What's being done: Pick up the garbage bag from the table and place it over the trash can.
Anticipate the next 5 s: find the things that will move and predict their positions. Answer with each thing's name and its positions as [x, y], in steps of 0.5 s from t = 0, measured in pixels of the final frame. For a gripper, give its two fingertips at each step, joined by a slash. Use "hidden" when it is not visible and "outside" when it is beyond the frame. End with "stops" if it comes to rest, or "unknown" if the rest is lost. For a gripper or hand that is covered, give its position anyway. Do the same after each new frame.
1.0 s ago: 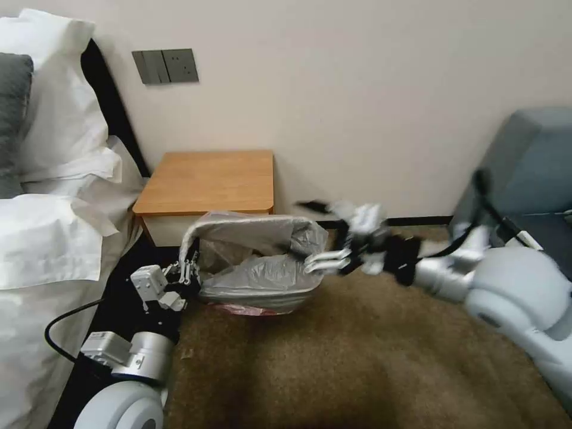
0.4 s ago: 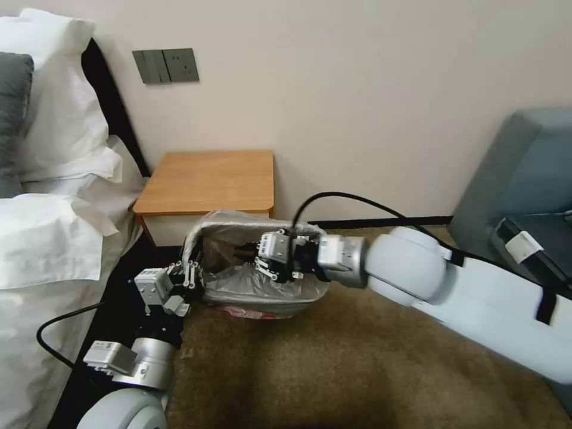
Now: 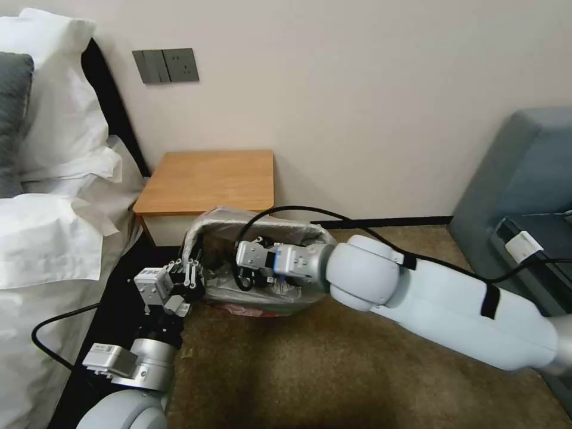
green trash can: [257, 266] [256, 264] [256, 261] [255, 261] [253, 272] [258, 296] [264, 320] [269, 341] [274, 349] [270, 348] [265, 345]
translucent gray garbage bag: [257, 262] [256, 259] [256, 256] [255, 257] [253, 268] [258, 293] [264, 318] [269, 339] [274, 347] [270, 346] [265, 343]
robot's left gripper: [197, 235]/[201, 234] [196, 232]/[200, 232] [197, 230]/[201, 230] [195, 232]/[199, 232] [195, 245]/[198, 244] [197, 275]/[200, 274] [197, 299]/[200, 298] [220, 317]/[223, 316] [225, 327]/[230, 326] [210, 328]/[235, 322] [180, 311]/[221, 303]
robot's right gripper: [225, 257]/[225, 258] [234, 253]/[234, 253] [238, 253]/[238, 254] [242, 252]/[242, 252] [240, 253]/[240, 253] [323, 221]/[323, 221] [382, 250]/[357, 257] [404, 247]/[354, 257] [410, 248]/[357, 258] stops

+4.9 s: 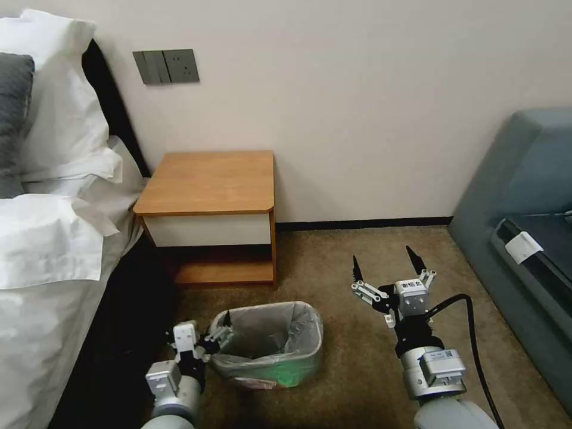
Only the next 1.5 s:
robot's left gripper: [190, 320]/[229, 312] [160, 279]/[208, 275] [122, 272]/[174, 268] [114, 290]/[166, 285]
robot's right gripper: [408, 249]/[356, 258] [411, 254]/[360, 260] [423, 259]/[374, 262] [437, 269]/[387, 273]

